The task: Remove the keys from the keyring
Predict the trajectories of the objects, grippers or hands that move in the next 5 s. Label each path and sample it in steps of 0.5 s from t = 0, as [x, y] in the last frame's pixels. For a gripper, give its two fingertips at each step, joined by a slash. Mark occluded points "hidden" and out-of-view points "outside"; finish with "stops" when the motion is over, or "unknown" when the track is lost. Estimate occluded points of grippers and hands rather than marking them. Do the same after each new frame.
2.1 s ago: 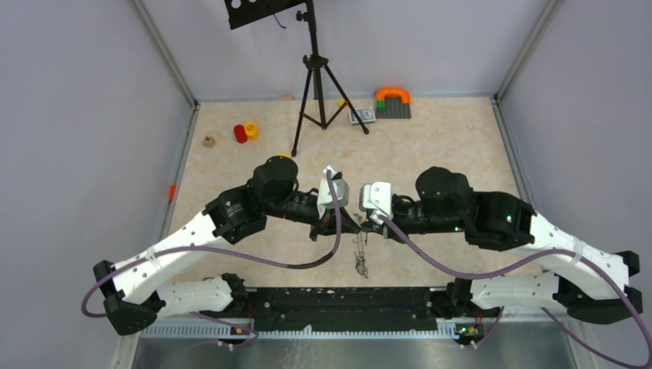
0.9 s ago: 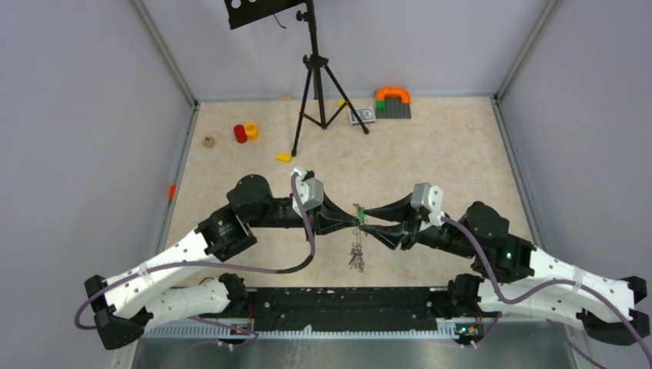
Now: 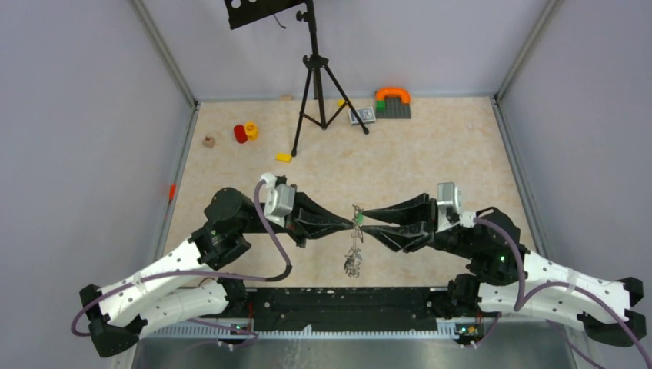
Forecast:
robot's right gripper: [360, 225]/[362, 215] [355, 226]/[355, 221] [353, 225]/[353, 225] [353, 221]/[353, 221] [354, 224]/[354, 224] [363, 228]/[367, 208] [357, 232]/[359, 219] [352, 233]/[353, 224] stops

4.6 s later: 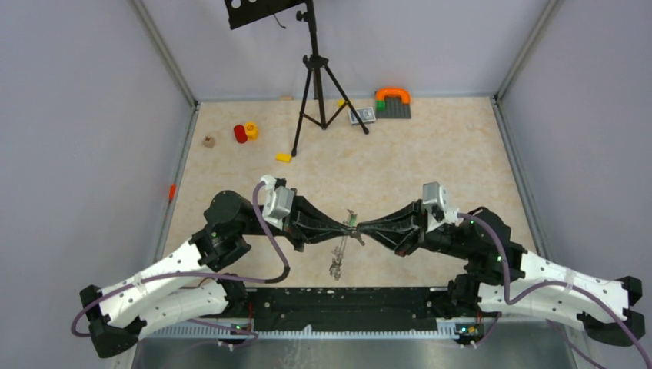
robot's right gripper: [357, 226]/[357, 226] [353, 227]/[353, 227] [351, 233]/[352, 226] [352, 236]/[353, 227] [349, 238]/[349, 234] [349, 237]/[349, 234] [352, 230]/[352, 228] [356, 228]/[357, 221] [354, 238]/[355, 226] [351, 234]/[351, 224] [345, 237]/[345, 229]

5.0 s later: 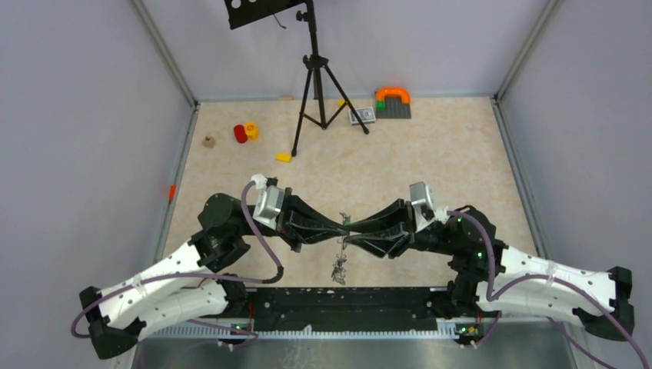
large metal keyring with tagged keys: [342, 247] [341, 246] [344, 243] [348, 241] [358, 239] stops
robot's left gripper: [350, 231]/[350, 231] [350, 232]/[350, 232] [349, 227]/[349, 231] [350, 216]/[348, 242] [346, 208]/[345, 237] [347, 210]/[347, 236] [350, 212]/[349, 234] [355, 220]/[354, 233] [355, 228]/[355, 228] stops
robot's right gripper: [345, 237]/[345, 229] [345, 234]/[345, 234] [345, 228]/[345, 228] [349, 227]/[349, 227] [357, 219]/[357, 219] [356, 225]/[356, 225] stops

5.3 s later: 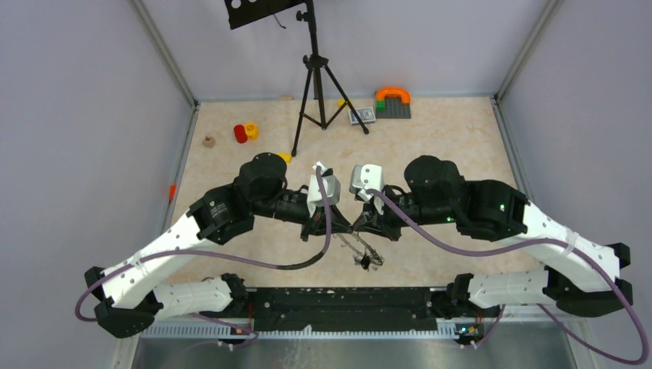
large metal keyring with tagged keys: [356, 241] [350, 245] [344, 247] [343, 246] [346, 252] [351, 265] stops
robot's left gripper: [354, 230]/[354, 230] [349, 229]/[349, 229] [348, 230]/[348, 230] [348, 230]/[348, 230] [348, 229]/[348, 229] [325, 205]/[331, 215] [293, 213]/[318, 217] [308, 240]/[326, 243] [316, 262]/[329, 269] [324, 268]/[333, 274] [327, 272]/[333, 277]
robot's right gripper: [353, 227]/[353, 227] [351, 227]/[352, 224] [359, 226]/[360, 217] [348, 241]/[350, 231] [344, 234]/[345, 228] [354, 224]/[360, 217] [361, 234]/[380, 227] [359, 240]/[372, 234] stops

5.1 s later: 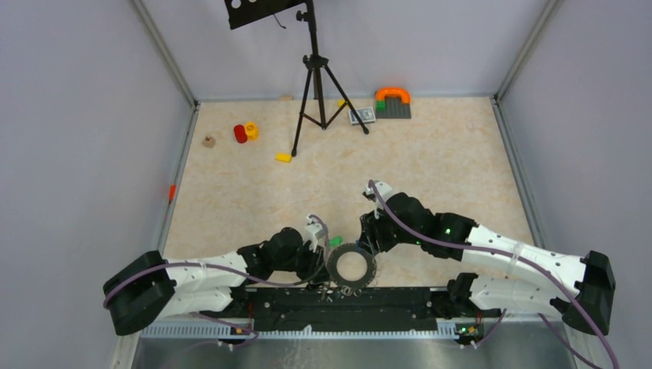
large metal keyring with tagged keys: [351, 266] [350, 266] [352, 261] [349, 259] [352, 246] [350, 244] [346, 246] stops
robot's left gripper: [329, 276]/[332, 278] [332, 281]/[332, 281] [337, 264]/[337, 264] [348, 249]/[348, 249] [352, 226]/[352, 226] [350, 203]/[350, 203] [309, 221]/[330, 222] [297, 234]/[318, 229] [282, 242]/[301, 233] [275, 242]/[293, 232] [274, 243]/[293, 234]
robot's right gripper: [359, 244]/[369, 237] [359, 243]/[369, 236] [363, 238]/[372, 231] [367, 241]/[374, 232] [373, 242]/[378, 225] [362, 224]/[371, 209] [357, 240]/[374, 230] [341, 241]/[354, 234] [317, 250]/[325, 246] [319, 253]/[325, 251] [318, 253]/[323, 252]

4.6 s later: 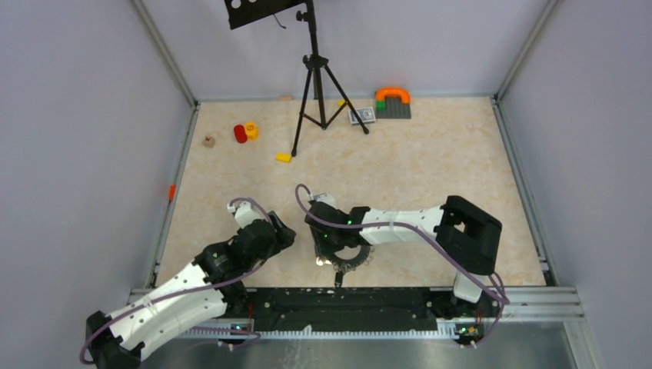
large metal keyring with tagged keys: [345, 247] [344, 247] [339, 241] [326, 234] [328, 223] [343, 208] [351, 199] [354, 198] [352, 201] [349, 219] [339, 225]
robot's left gripper: [275, 242]/[293, 233] [274, 243]/[293, 234] [273, 242]/[292, 233] [274, 226]/[293, 220] [296, 212]/[310, 220] [310, 201]/[321, 214] [327, 198]/[336, 216] [331, 198]/[339, 215] [319, 186]/[329, 213] [334, 188]/[342, 212] [343, 192]/[346, 211]
robot's right gripper: [318, 252]/[324, 250] [319, 253]/[323, 252] [324, 250]/[324, 250] [322, 227]/[322, 227] [329, 206]/[329, 206] [351, 185]/[351, 185] [359, 178]/[359, 178] [358, 177]/[358, 177] [359, 178]/[359, 178] [350, 195]/[350, 195] [345, 200]/[345, 200]

